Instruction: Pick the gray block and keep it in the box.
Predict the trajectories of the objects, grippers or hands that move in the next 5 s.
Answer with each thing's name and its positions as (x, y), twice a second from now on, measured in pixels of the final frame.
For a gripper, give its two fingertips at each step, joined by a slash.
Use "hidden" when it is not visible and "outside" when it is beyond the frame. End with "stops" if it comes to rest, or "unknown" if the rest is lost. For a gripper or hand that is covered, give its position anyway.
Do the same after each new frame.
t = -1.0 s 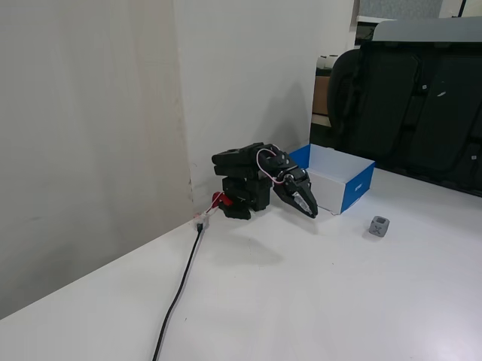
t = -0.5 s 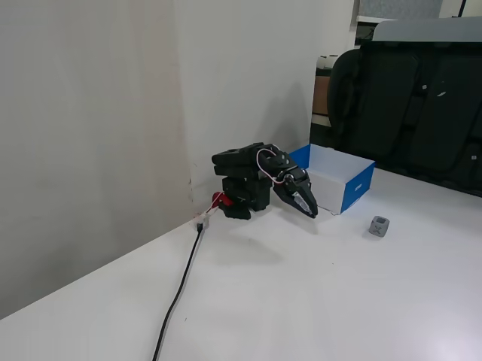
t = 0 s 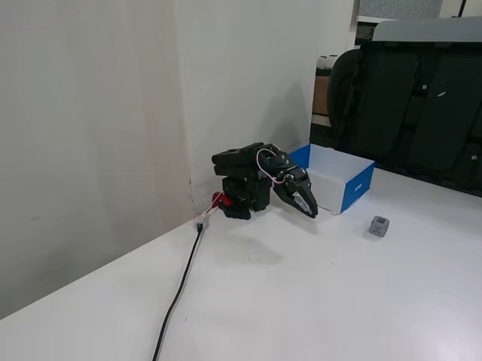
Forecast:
gray block: (379, 226) (379, 226) (379, 226) (379, 226) (379, 226) (379, 226) (370, 197) (360, 160) (346, 152) (333, 180) (333, 180)
black robot gripper: (313, 218)/(317, 214) (321, 211)/(324, 207) (328, 195)/(331, 191) (337, 199)/(349, 194) (350, 214)/(375, 208) (366, 225)/(394, 223) (363, 201)/(385, 197) (355, 168)/(368, 161) (345, 151)/(355, 142) (337, 160)/(349, 151) (340, 171)/(343, 167)

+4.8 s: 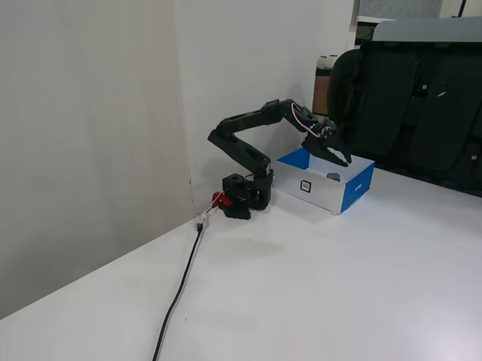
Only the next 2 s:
black robot gripper: (347, 167)/(350, 162) (330, 178)/(332, 174) (325, 204)/(327, 199) (325, 209)/(327, 205) (325, 209)/(327, 205)

